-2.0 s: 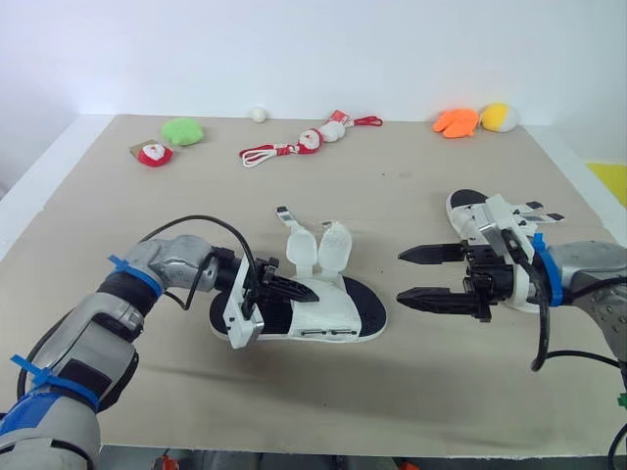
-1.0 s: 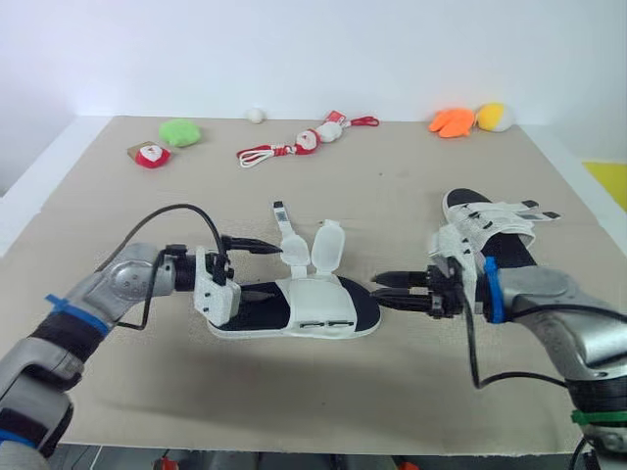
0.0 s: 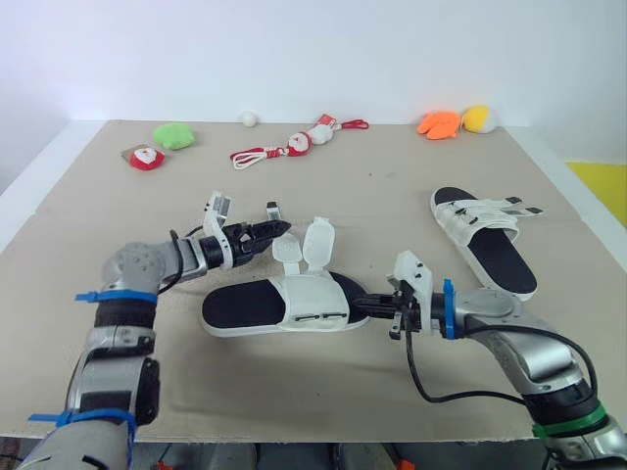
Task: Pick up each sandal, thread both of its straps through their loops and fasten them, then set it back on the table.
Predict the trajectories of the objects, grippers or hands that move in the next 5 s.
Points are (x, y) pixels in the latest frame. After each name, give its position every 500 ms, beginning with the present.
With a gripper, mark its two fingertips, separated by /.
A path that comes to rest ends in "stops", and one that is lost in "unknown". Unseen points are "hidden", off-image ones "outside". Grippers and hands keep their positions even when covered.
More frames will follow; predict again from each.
white strap sandal with black insole: (287, 300) (284, 296) (281, 293) (277, 290) (276, 290) (273, 291) (267, 292) (264, 292) (262, 292) (259, 292) (257, 291)
left gripper: (291, 224)/(288, 228) (295, 242)/(292, 246) (299, 259)/(295, 265) (304, 276)/(299, 283) (248, 272)/(273, 304) (210, 278)/(251, 326) (240, 313)/(249, 342) (252, 298)/(259, 316) (265, 283)/(270, 291) (277, 273)/(280, 272) (282, 282)/(285, 282)
right gripper: (352, 302)/(352, 308) (346, 302)/(346, 308) (341, 302)/(341, 308) (336, 302)/(336, 308) (334, 301)/(334, 308) (331, 301)/(331, 307) (326, 301)/(326, 307) (323, 300)/(323, 307) (321, 300)/(321, 307) stops

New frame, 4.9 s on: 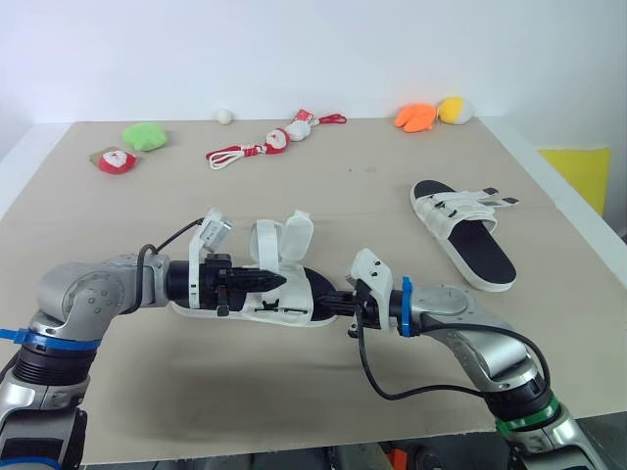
white strap sandal with black insole: (257, 291) (256, 291) (255, 291) (253, 295) (251, 298) (249, 301) stops
left gripper: (284, 281)/(287, 280) (276, 283)/(279, 282) (277, 287)/(280, 286) (280, 293)/(283, 292) (283, 308)/(286, 307) (257, 310)/(265, 325) (244, 327)/(259, 357) (257, 350)/(271, 374) (272, 366)/(275, 367) (264, 411)/(267, 409) (257, 407)/(263, 389)

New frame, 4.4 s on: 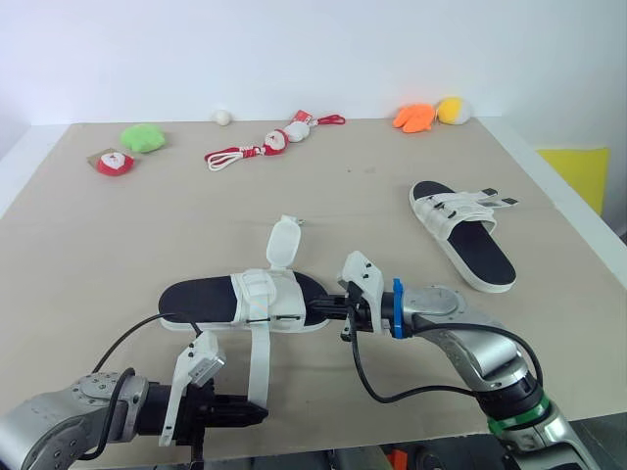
left gripper: (265, 411)/(268, 413) (259, 408)/(264, 393) (252, 405)/(259, 373) (249, 400)/(257, 358) (260, 390)/(266, 359) (271, 379)/(276, 361) (276, 350)/(280, 342) (259, 258)/(263, 255) (248, 239)/(252, 235) (249, 247)/(253, 243) (246, 261)/(250, 257)

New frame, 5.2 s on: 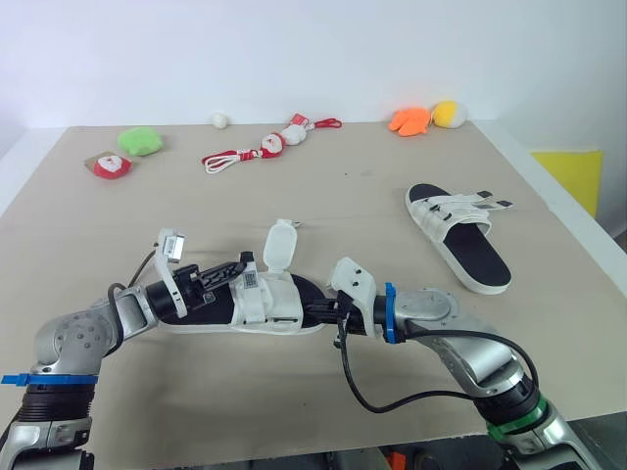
white strap sandal with black insole: (243, 302) (243, 301) (242, 300) (242, 300) (243, 302) (249, 294) (230, 317) (228, 337) (229, 337) (233, 332) (241, 316)
left gripper: (244, 267)/(247, 263) (248, 249)/(256, 259) (252, 231)/(265, 254) (265, 215)/(278, 249) (292, 221)/(294, 238) (312, 217)/(314, 219) (315, 280)/(318, 278) (312, 287)/(311, 265) (253, 306)/(262, 319) (224, 314)/(241, 346) (239, 302)/(261, 336)

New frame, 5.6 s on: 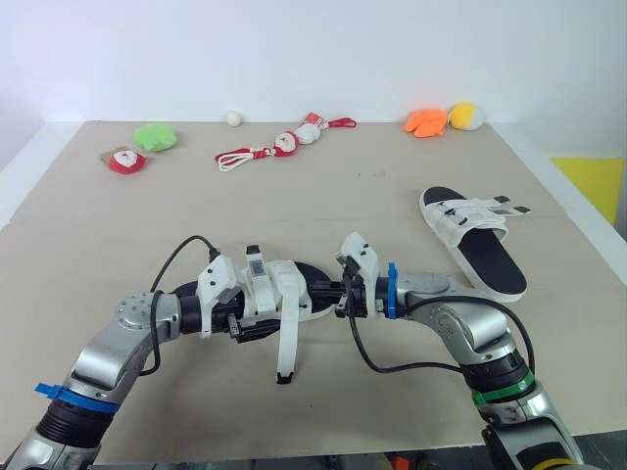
left gripper: (257, 289)/(285, 323) (240, 290)/(269, 324) (225, 307)/(244, 343) (280, 343)/(299, 376) (301, 351)/(305, 352) (295, 260)/(299, 258) (301, 280)/(304, 279) (302, 281)/(305, 280) (304, 283)/(306, 281) (304, 287)/(307, 285) (301, 294)/(304, 293)

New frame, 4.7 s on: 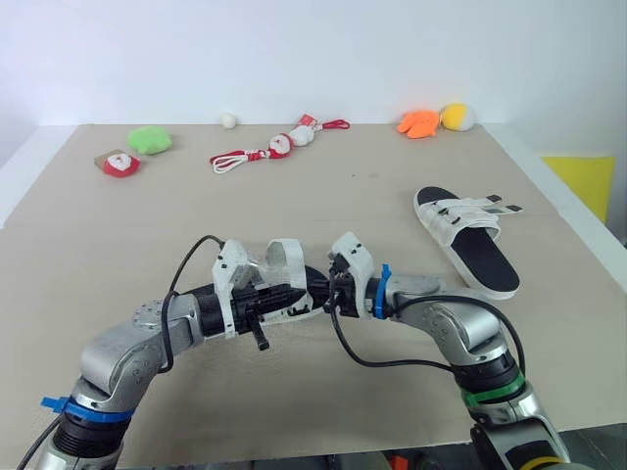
left gripper: (304, 292)/(307, 291) (300, 295)/(303, 295) (301, 300)/(304, 300) (302, 299)/(305, 299) (303, 298)/(306, 298) (305, 298)/(308, 298) (270, 274)/(289, 303) (251, 292)/(270, 322) (272, 306)/(292, 334) (291, 322)/(308, 342) (297, 345)/(300, 347)

